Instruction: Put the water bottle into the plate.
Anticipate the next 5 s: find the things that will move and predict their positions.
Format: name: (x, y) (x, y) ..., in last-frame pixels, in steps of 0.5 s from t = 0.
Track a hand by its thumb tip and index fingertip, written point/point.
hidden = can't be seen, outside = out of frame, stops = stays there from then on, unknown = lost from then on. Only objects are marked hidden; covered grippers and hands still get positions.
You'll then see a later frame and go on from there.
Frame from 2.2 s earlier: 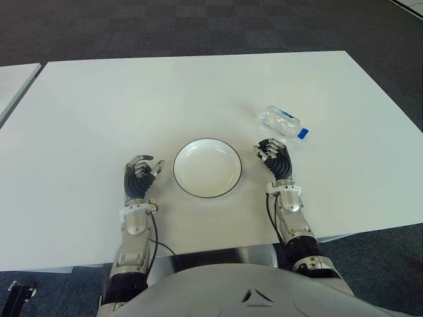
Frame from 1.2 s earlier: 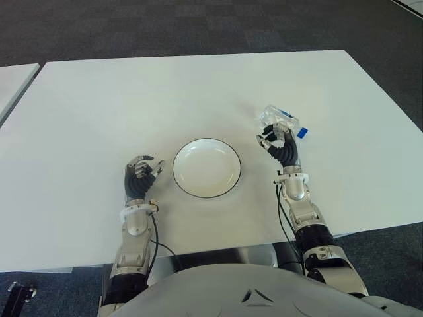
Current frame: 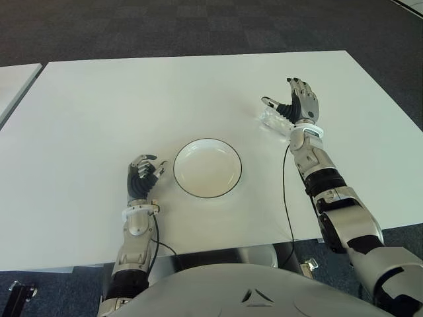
clear water bottle with blue cap: (283, 122) (283, 122) (282, 123) (280, 125) (281, 126) (283, 125) (285, 121) (286, 117) (280, 104) (249, 99) (226, 119)
right robot hand: (262, 98)/(289, 79) (266, 109)/(290, 96) (266, 123)/(286, 112) (266, 130)/(289, 118) (269, 134)/(291, 120) (272, 137)/(293, 122) (272, 132)/(294, 119) (272, 127)/(296, 116) (265, 115)/(291, 103) (236, 114)/(259, 94) (218, 136)/(233, 109)

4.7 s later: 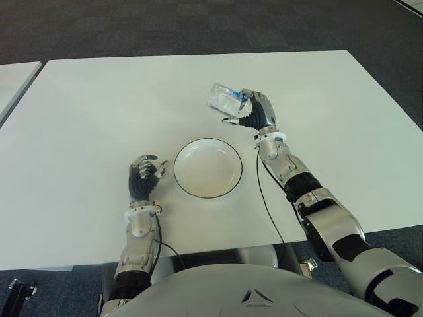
clear water bottle with blue cap: (233, 103) (221, 129) (214, 152) (211, 163) (211, 164) (208, 168) stops
white plate with dark rim: (208, 168) (208, 168) (207, 168) (202, 166) (201, 167) (198, 172) stops
right robot hand: (222, 120)/(241, 96) (215, 147)/(227, 118) (214, 169)/(218, 138) (217, 179)/(213, 147) (215, 182)/(204, 148) (204, 182)/(198, 150) (202, 181)/(198, 149) (201, 179)/(198, 148) (200, 177)/(198, 145) (198, 167)/(200, 126) (202, 163)/(209, 115)

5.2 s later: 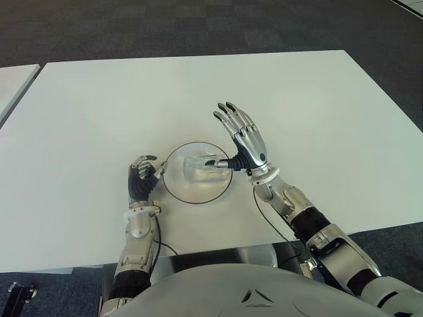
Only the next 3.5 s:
right robot hand: (205, 164)/(213, 113) (222, 153)/(242, 110) (237, 146)/(265, 113) (245, 153)/(266, 134) (241, 151)/(252, 140) (247, 143)/(252, 139) stops

